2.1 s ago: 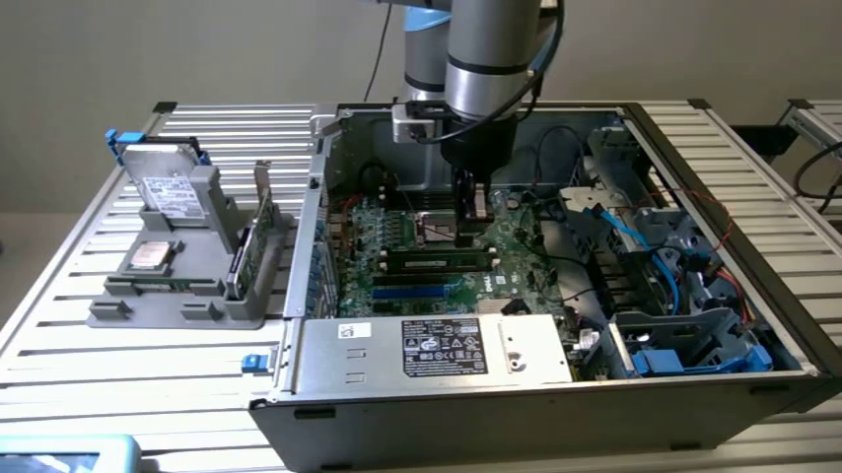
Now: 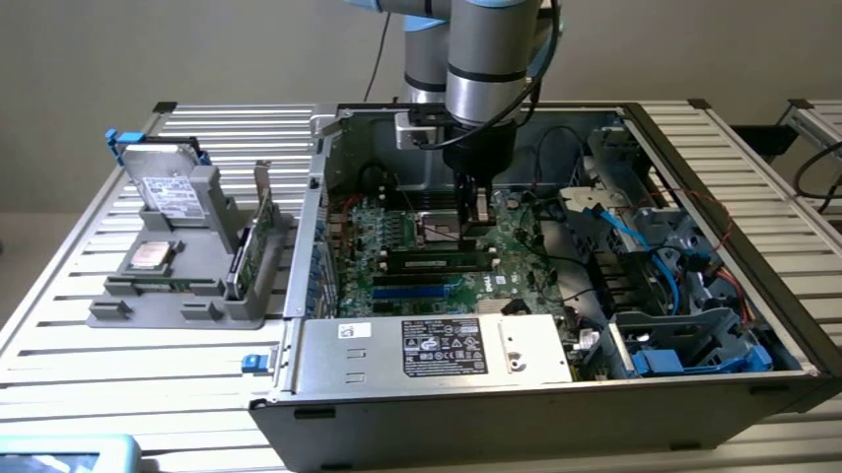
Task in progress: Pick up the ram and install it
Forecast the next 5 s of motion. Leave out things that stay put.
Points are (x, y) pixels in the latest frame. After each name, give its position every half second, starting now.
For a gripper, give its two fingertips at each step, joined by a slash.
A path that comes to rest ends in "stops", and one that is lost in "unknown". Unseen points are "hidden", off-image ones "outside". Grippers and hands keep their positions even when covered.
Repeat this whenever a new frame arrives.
gripper: (466, 248)/(466, 249) (464, 250)/(465, 250) (465, 250)/(465, 251) (465, 251)/(465, 251) (465, 251)/(465, 252) (465, 252)/(465, 253) (465, 253)/(465, 254) (465, 254)/(465, 254) (465, 254)/(465, 254) (460, 252)/(460, 252) (444, 252)/(445, 253)

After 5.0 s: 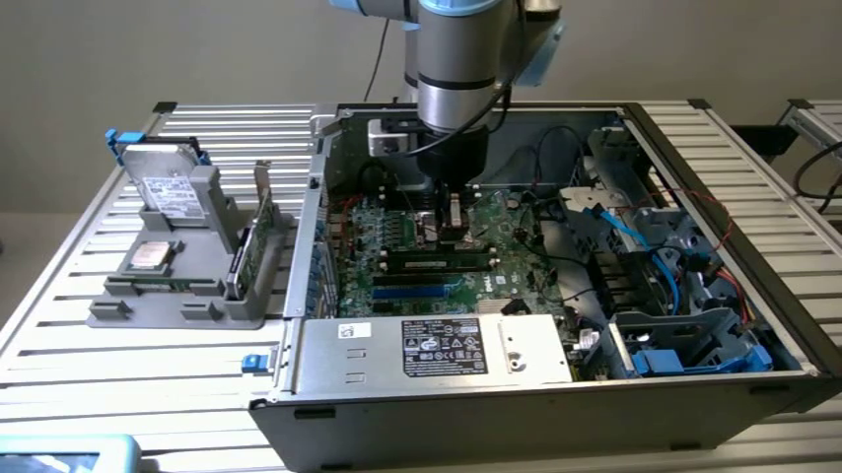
gripper: (444, 252)/(445, 253) (429, 253)/(429, 253) (423, 252)/(423, 253) (422, 253)/(422, 253) (421, 254)/(421, 254) (421, 254)/(421, 255) (421, 255)/(422, 255) (423, 249)/(423, 250) (429, 247)/(429, 248) (441, 247)/(441, 247) (451, 246)/(451, 247)

